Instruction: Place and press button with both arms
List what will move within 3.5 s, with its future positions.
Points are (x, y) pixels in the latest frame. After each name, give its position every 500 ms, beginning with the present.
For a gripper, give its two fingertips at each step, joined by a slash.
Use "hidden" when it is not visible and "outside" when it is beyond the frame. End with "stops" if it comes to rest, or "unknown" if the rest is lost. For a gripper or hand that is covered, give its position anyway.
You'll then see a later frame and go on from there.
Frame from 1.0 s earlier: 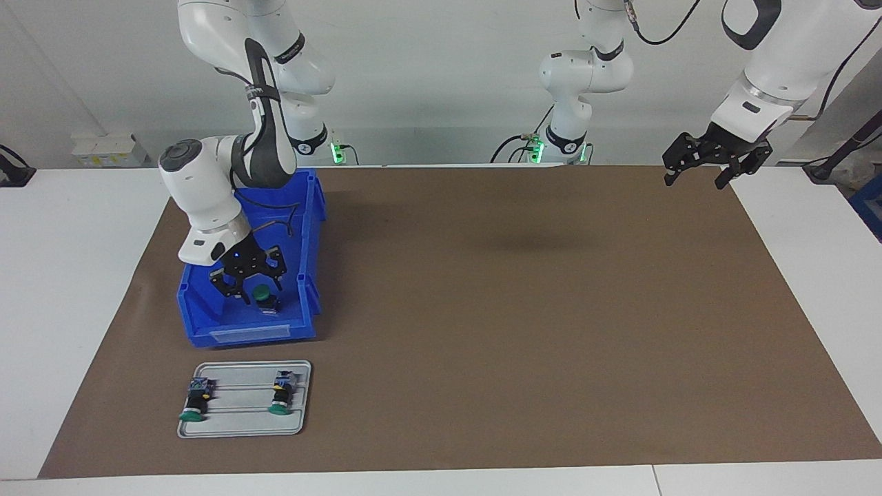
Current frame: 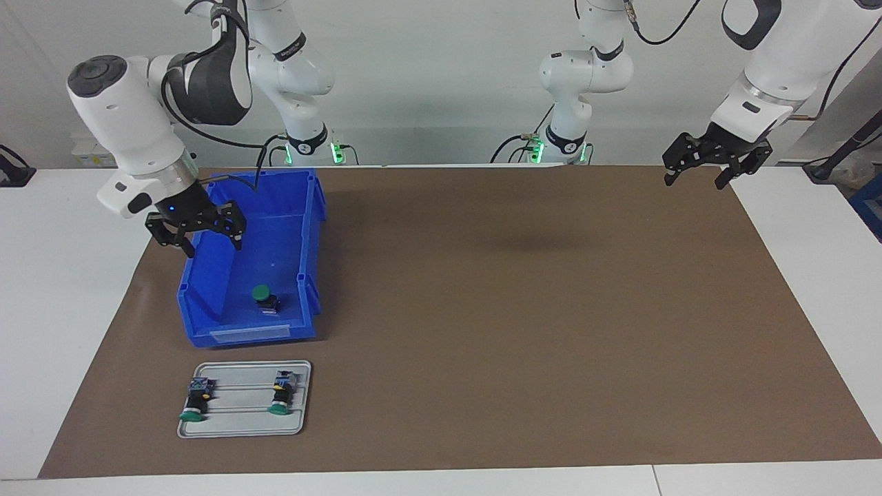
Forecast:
robot's right gripper: (195, 254)/(238, 247) (197, 235)/(241, 234) (187, 233)/(232, 234) (173, 226)/(221, 225) (138, 205)/(190, 202) (170, 204)/(219, 207) (171, 205)/(220, 207) (179, 206)/(229, 206)

